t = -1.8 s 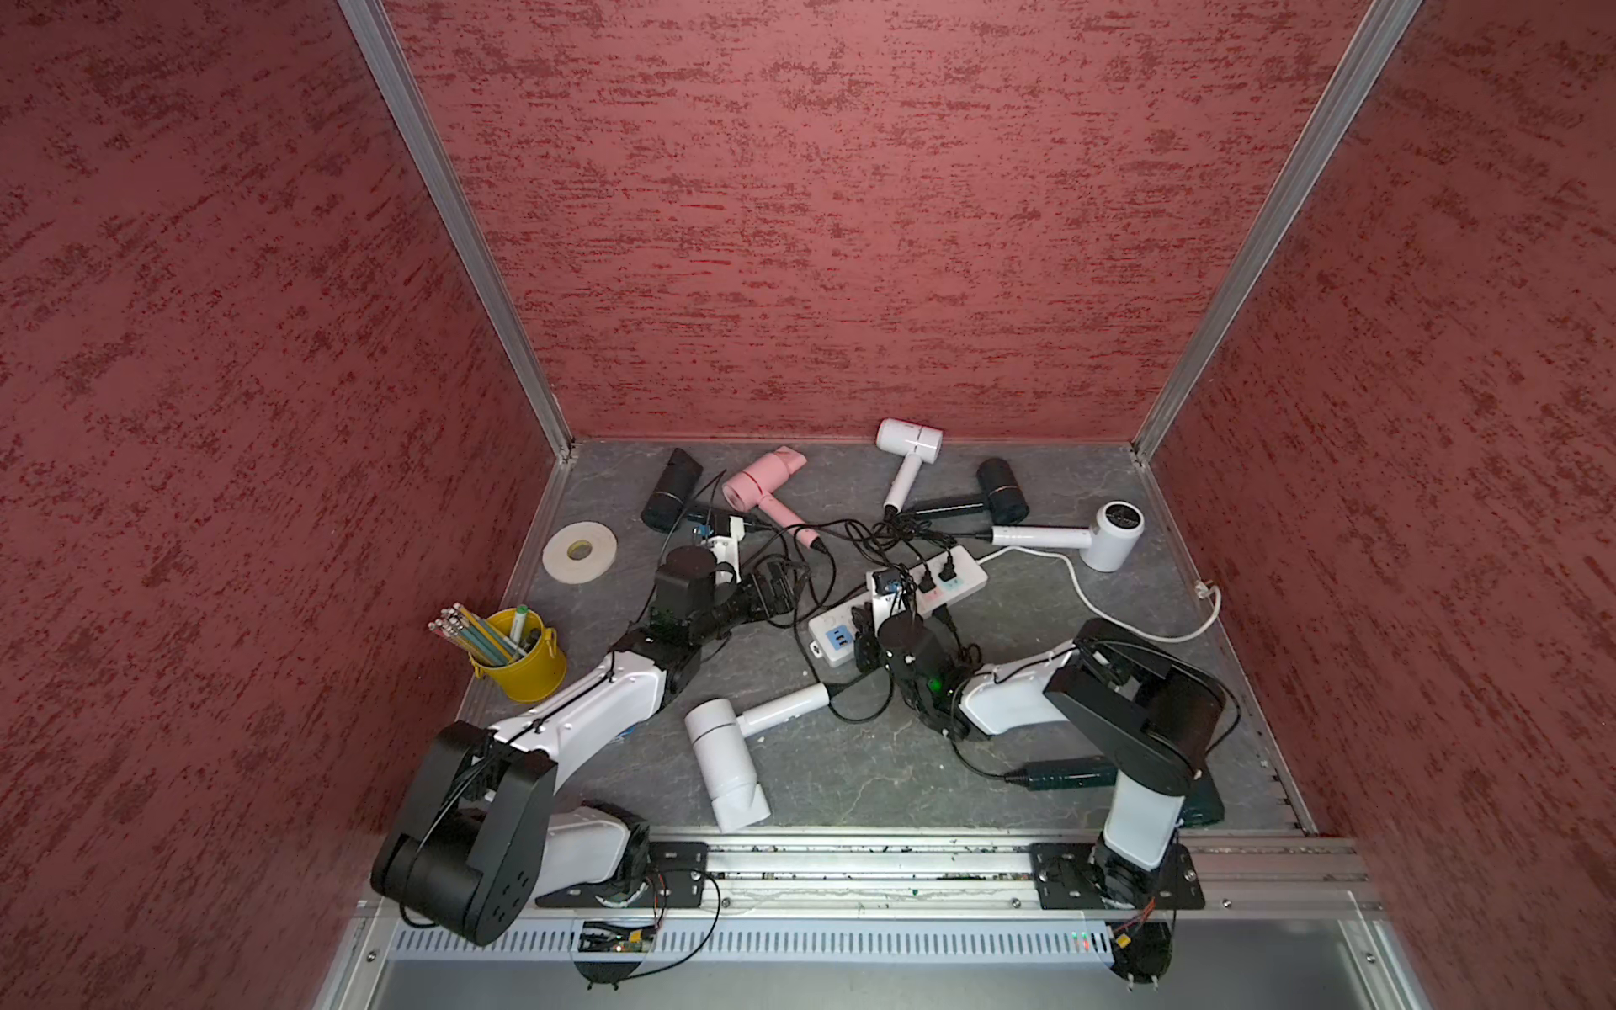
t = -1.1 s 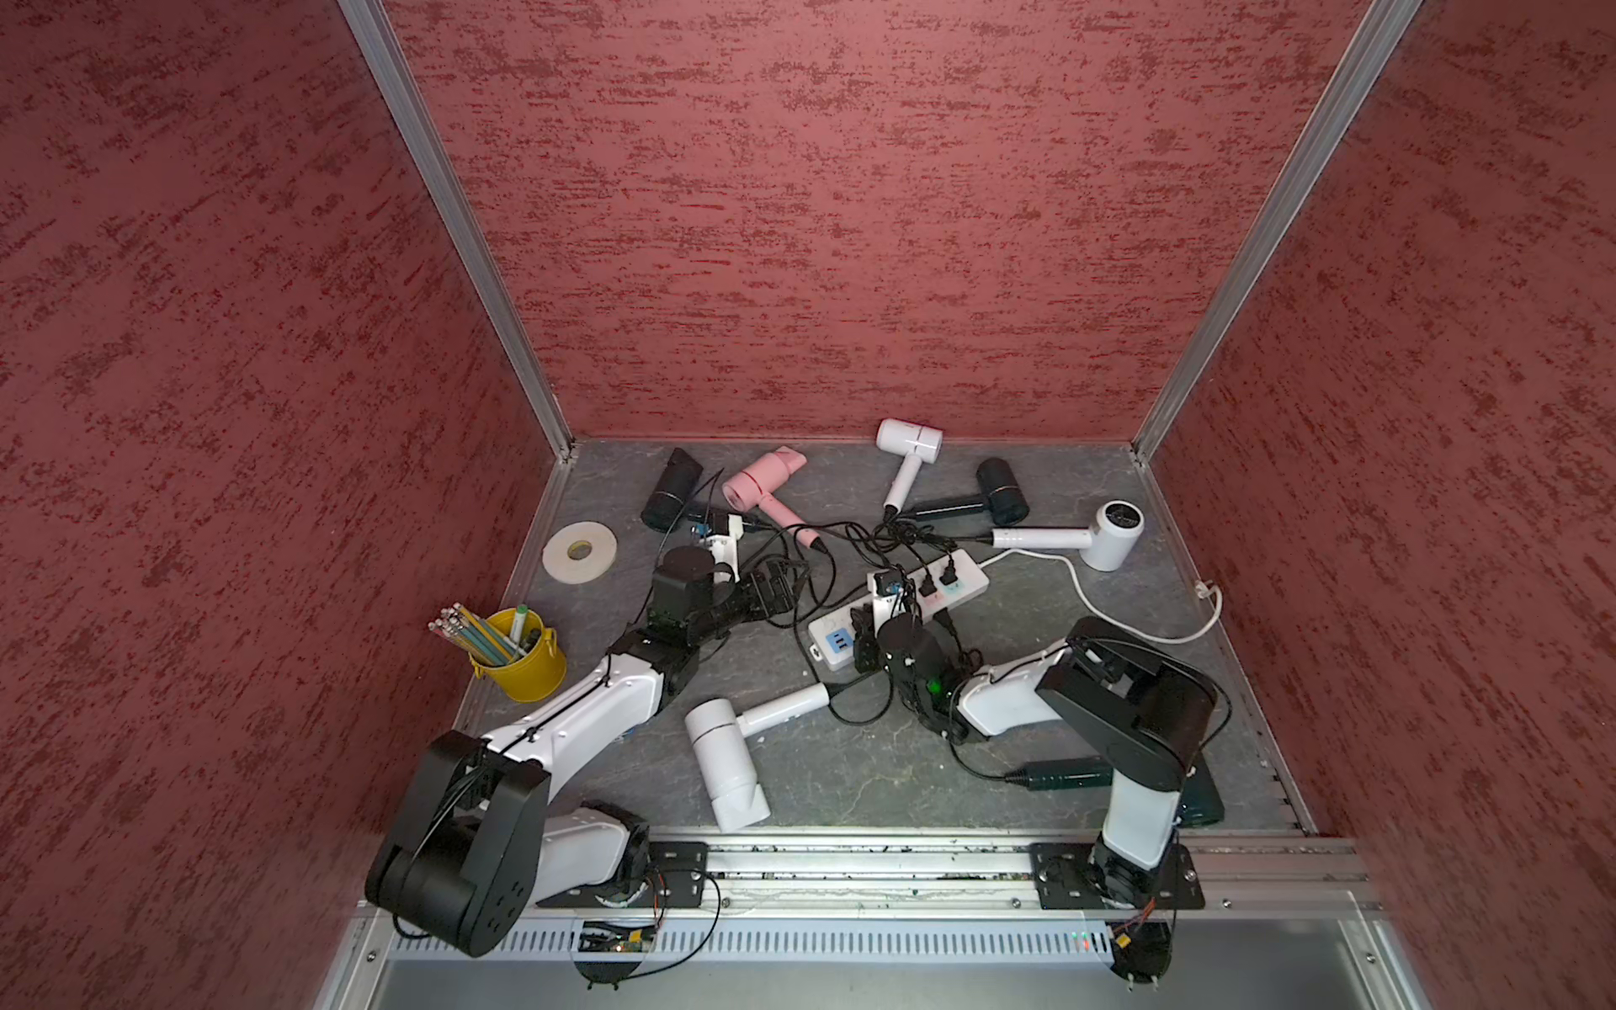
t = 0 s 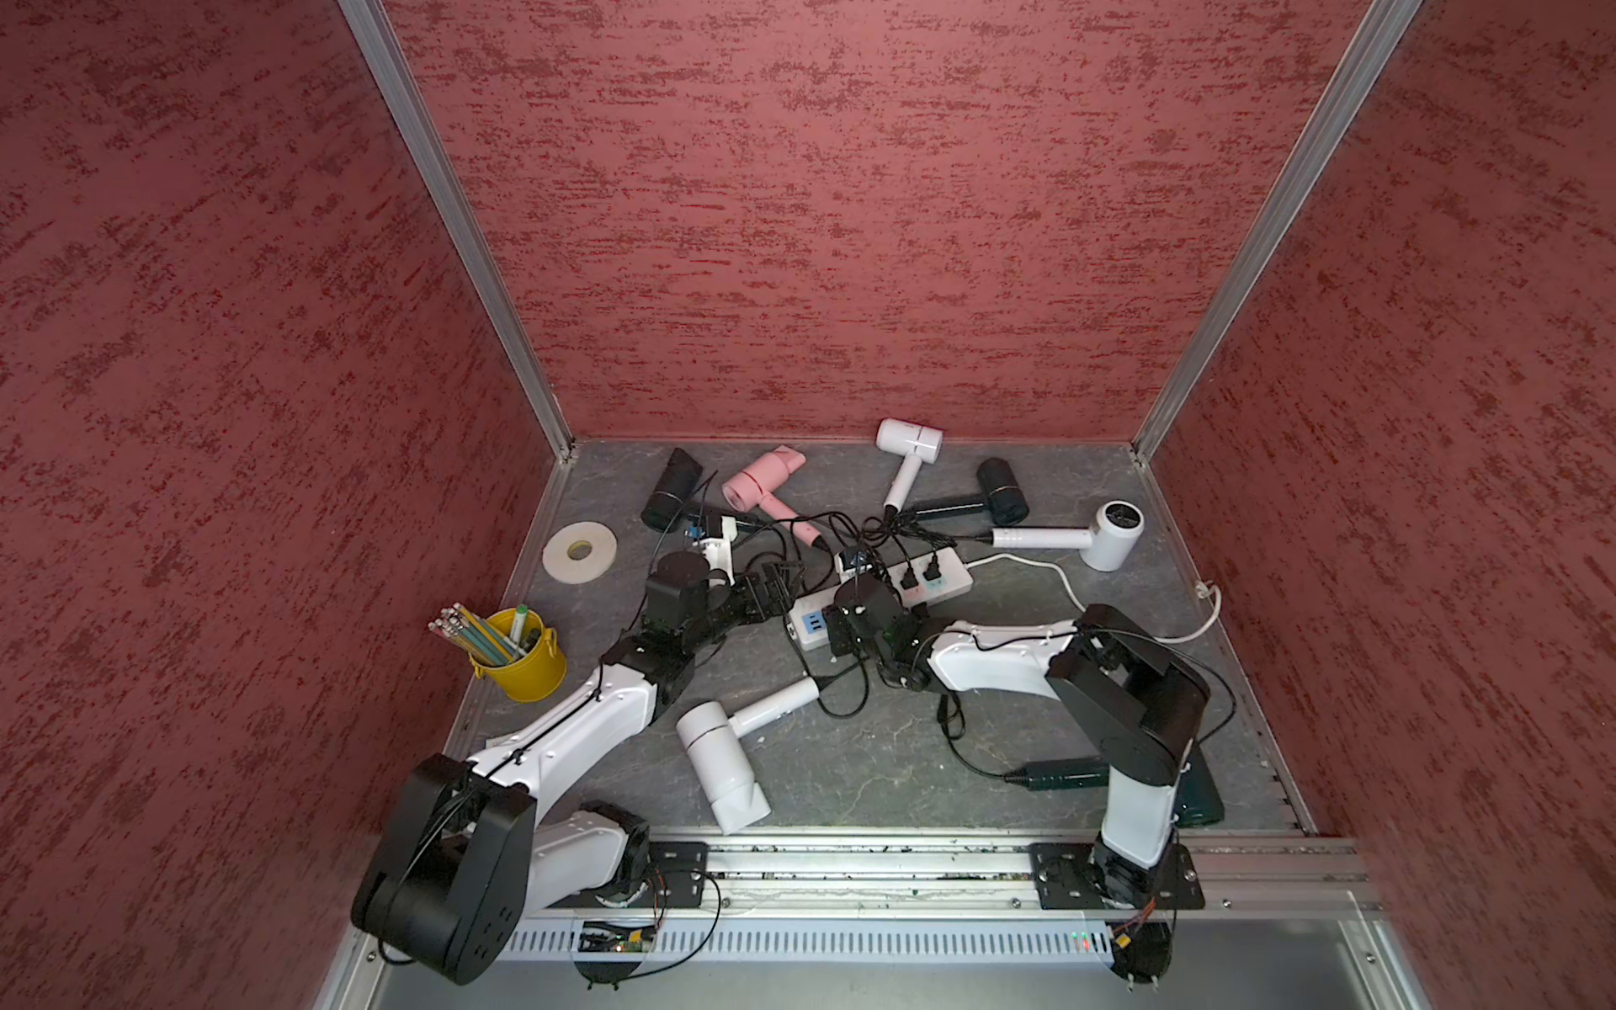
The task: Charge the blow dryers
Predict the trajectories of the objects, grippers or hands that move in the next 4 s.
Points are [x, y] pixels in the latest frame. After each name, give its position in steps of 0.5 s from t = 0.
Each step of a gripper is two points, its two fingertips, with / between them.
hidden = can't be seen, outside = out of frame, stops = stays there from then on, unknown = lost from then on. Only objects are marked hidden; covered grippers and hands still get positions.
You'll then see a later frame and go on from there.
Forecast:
robot's left gripper: [760, 575]/[804, 567] [771, 584]/[819, 583] [716, 585]/[775, 585] [682, 600]/[745, 591] [630, 584]/[689, 566] [631, 589]/[690, 584] [640, 567]/[696, 566] [640, 564]/[697, 564] unknown
robot's right gripper: [826, 611]/[850, 605] [814, 614]/[865, 595] [939, 588]/[996, 574] [978, 579]/[1046, 576] [1069, 559]/[1137, 574] [1092, 595]/[1159, 619] [1072, 575]/[1136, 590] [1062, 551]/[1125, 561] unknown

